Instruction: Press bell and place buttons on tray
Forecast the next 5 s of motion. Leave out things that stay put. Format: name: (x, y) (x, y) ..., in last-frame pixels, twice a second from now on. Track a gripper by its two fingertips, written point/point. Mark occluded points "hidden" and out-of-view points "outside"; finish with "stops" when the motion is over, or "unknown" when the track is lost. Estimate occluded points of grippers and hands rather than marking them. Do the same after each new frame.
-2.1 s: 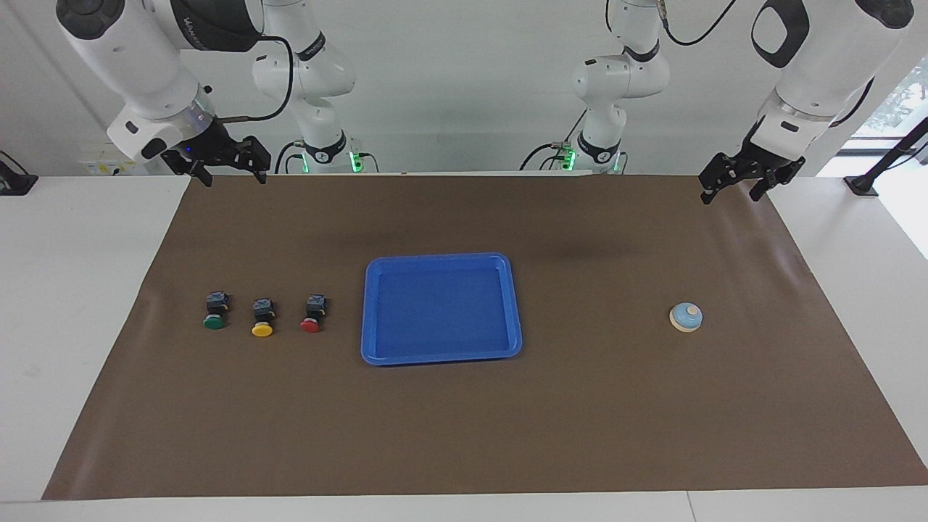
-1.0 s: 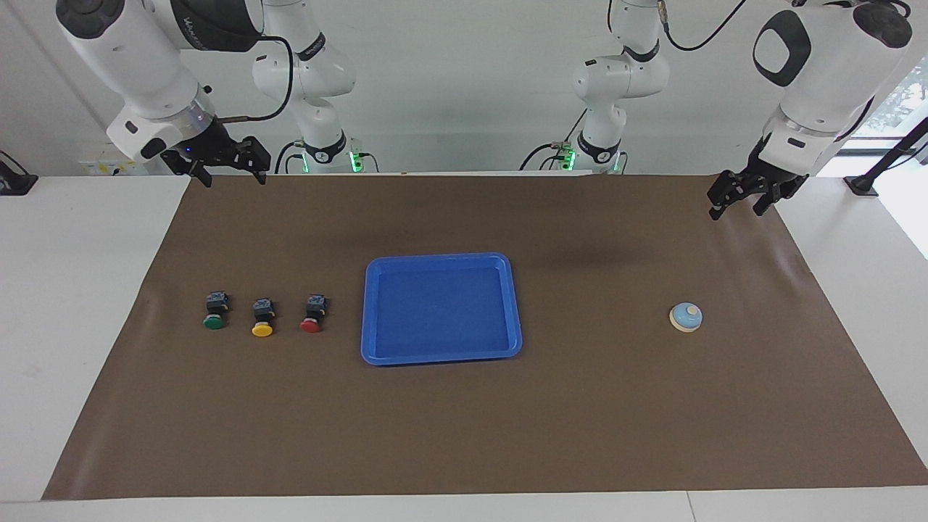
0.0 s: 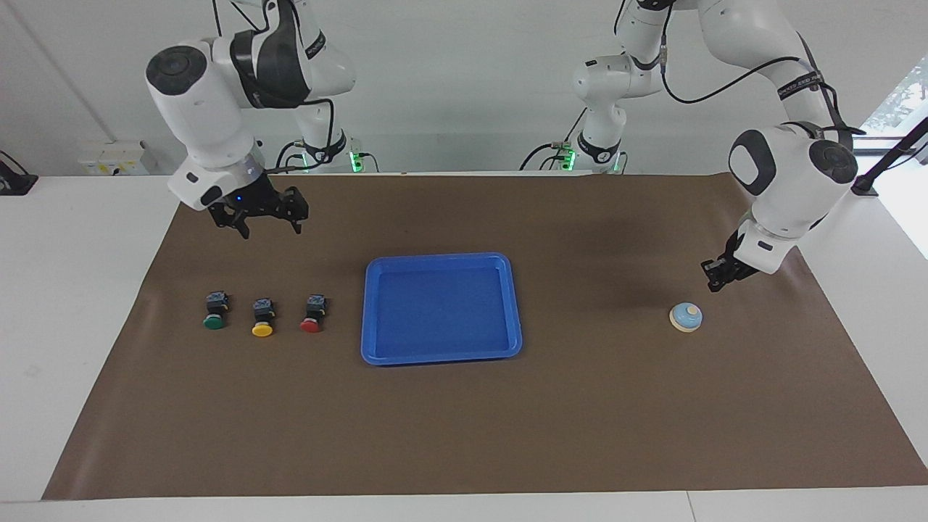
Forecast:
red push button: (313, 313) (313, 313) (313, 313) (314, 313) (352, 307) (378, 308) (382, 314) stops
yellow push button: (262, 318) (262, 318) (262, 318) (262, 318) (262, 318) (262, 318) (262, 318) (262, 318) (262, 318) (269, 316) (325, 305)
robot's left gripper: (717, 288)/(717, 288) (717, 300)/(717, 300) (711, 311)/(711, 311) (705, 318)/(706, 318) (707, 319)/(707, 319) (726, 301)/(727, 301) (733, 251)/(744, 250) (712, 191)/(756, 186) (704, 165)/(749, 161) (706, 182)/(751, 177) (706, 181)/(751, 177)
robot's right gripper: (249, 237)/(298, 233) (284, 299)/(325, 295) (300, 309)/(325, 306) (307, 312)/(325, 311) (343, 305)/(361, 302) (379, 310)/(397, 308) (358, 310)/(398, 307) (276, 323)/(318, 316) (240, 315)/(281, 306) (252, 316)/(280, 309) (306, 298)/(325, 294)

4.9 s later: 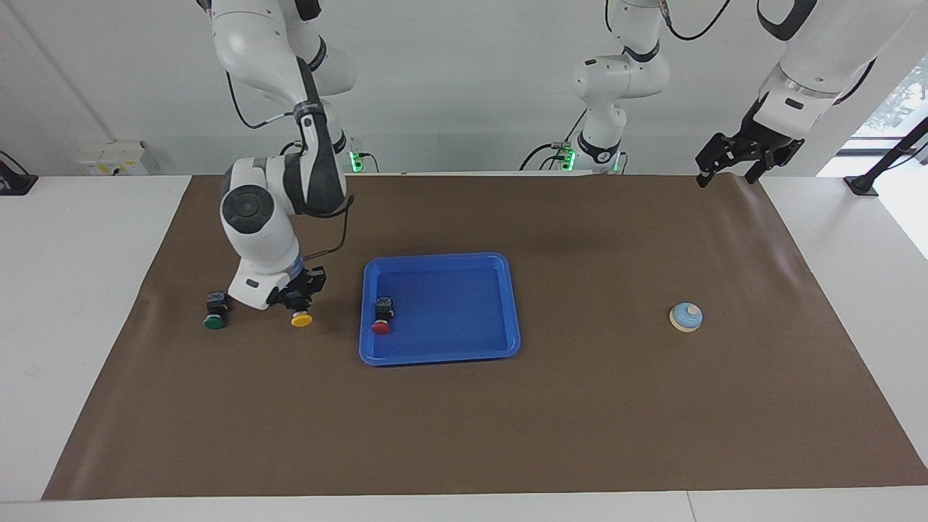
yellow push button: (302, 307) (410, 297) (432, 313) stops
green push button: (216, 310) (216, 310) (216, 310) (216, 310) (216, 310) (216, 310) (216, 310) (217, 310) (315, 303) (452, 289) (474, 301)
robot's left gripper: (706, 182)/(751, 177) (704, 180)/(749, 176) (703, 177)/(750, 178) (705, 177)/(754, 178) (706, 175)/(755, 176) (713, 153)/(764, 154) stops
robot's right gripper: (290, 304)/(308, 299) (400, 289)/(418, 287) (423, 309)/(440, 307) (368, 306)/(411, 305) (219, 305)/(263, 297) (185, 309)/(229, 298) (198, 311)/(237, 301) (205, 308)/(224, 304) (287, 300)/(306, 296) (450, 284)/(468, 281) (469, 301)/(488, 299)

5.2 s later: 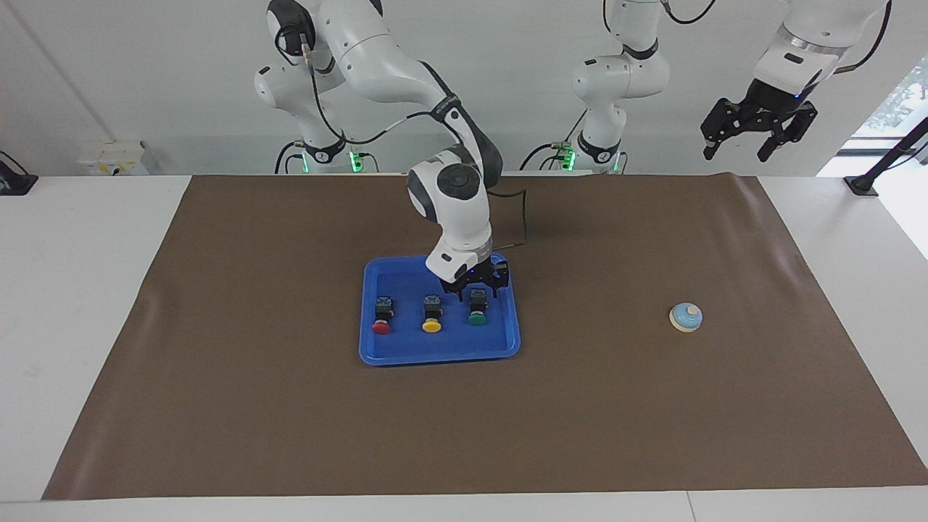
robot's left gripper: (712, 154)/(763, 155) (713, 154)/(764, 155) (721, 190)/(736, 190) (716, 257)/(717, 257) (706, 300)/(706, 300) (706, 308)/(706, 308) (699, 312)/(699, 312) (700, 310)/(700, 310) (732, 258)/(733, 258) (737, 198)/(763, 197) (724, 182)/(772, 182)
robot's right gripper: (461, 298)/(493, 295) (338, 226)/(385, 223) (282, 201)/(329, 199) (260, 205)/(308, 202) (253, 204)/(301, 203) (248, 201)/(297, 200) (213, 188)/(263, 189) stops

